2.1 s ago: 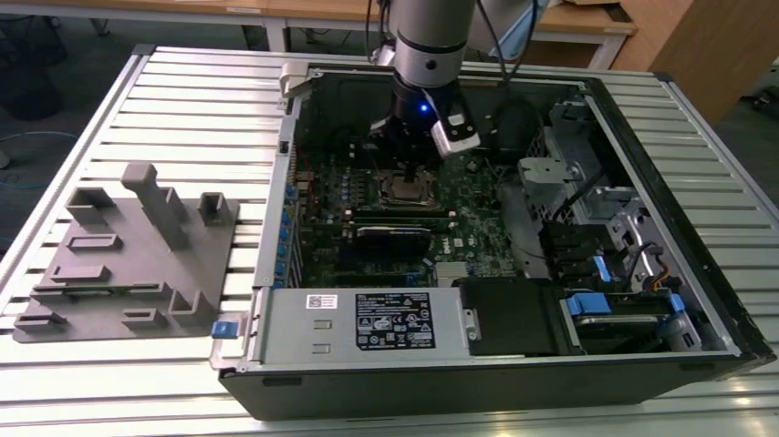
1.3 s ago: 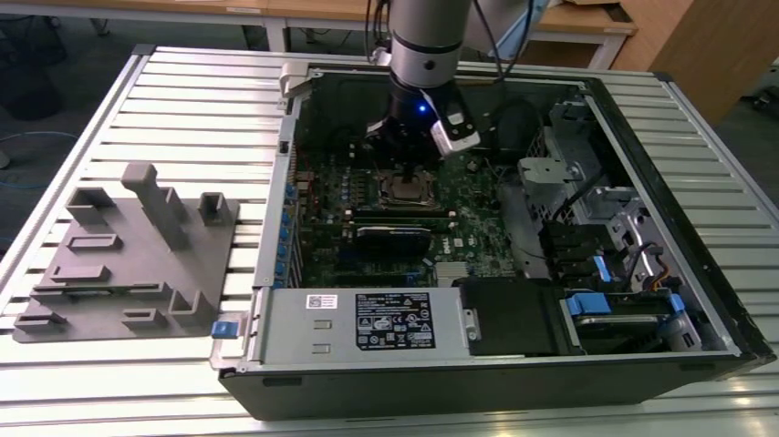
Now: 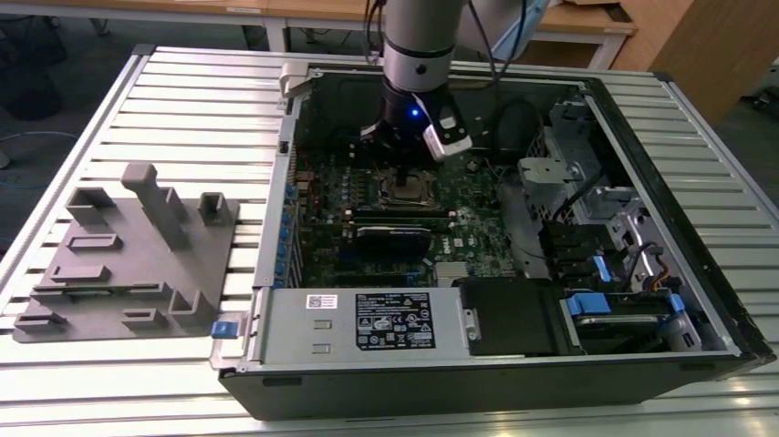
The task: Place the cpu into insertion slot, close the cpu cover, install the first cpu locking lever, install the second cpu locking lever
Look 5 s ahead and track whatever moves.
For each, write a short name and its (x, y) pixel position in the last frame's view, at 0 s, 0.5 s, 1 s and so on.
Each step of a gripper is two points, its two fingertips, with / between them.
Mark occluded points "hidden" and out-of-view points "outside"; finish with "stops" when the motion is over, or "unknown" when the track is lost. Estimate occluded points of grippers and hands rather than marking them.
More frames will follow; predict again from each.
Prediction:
gripper: (403, 189)/(402, 189) (396, 190)/(396, 190) (391, 191)/(391, 191) stops

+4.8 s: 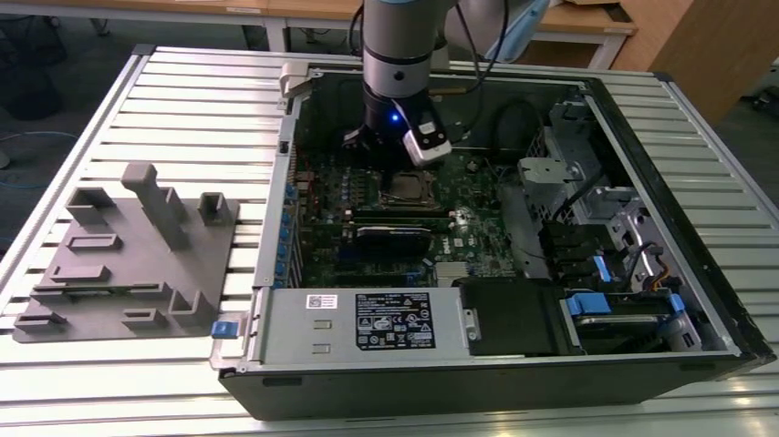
gripper: (389, 193)/(388, 193) (389, 191)/(388, 191) (389, 191)/(388, 191) (392, 191)/(392, 191) (399, 191)/(398, 191) (406, 191)/(406, 191) (407, 188)/(407, 188) stops

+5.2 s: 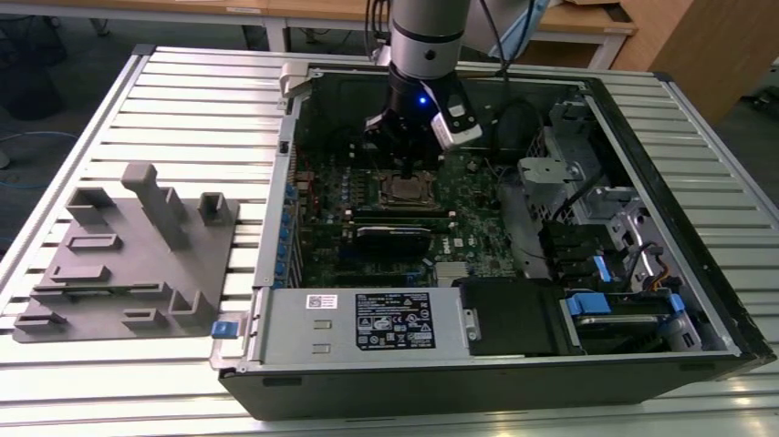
gripper: (408, 182)/(407, 182) (407, 182)/(407, 182) (399, 183)/(399, 183) (395, 183)/(395, 183) (395, 182)/(395, 182) (396, 176)/(396, 176) (397, 170)/(396, 170) (397, 168)/(397, 168) (396, 169)/(395, 169) (386, 169)/(386, 169) (380, 170)/(379, 170)

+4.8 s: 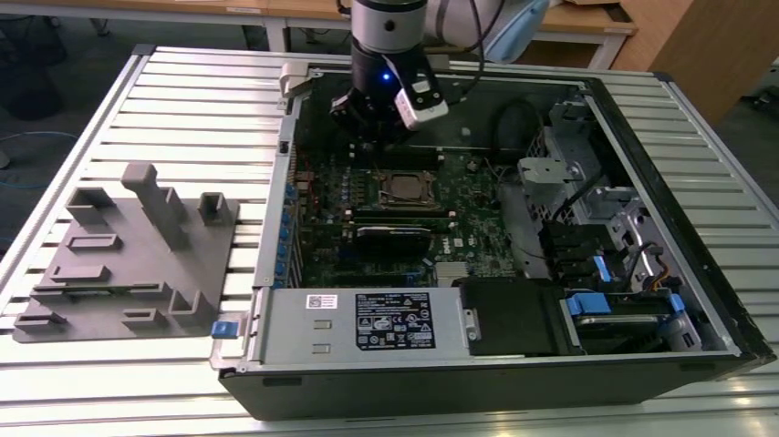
gripper: (381, 169)/(380, 169) (379, 170)/(379, 170) (379, 170)/(379, 170) (379, 170)/(378, 170) (379, 170)/(378, 170) (377, 170)/(376, 170) (374, 171)/(374, 171) (371, 171)/(371, 171) (369, 172)/(368, 172) (366, 172)/(365, 172) (362, 171)/(361, 171)

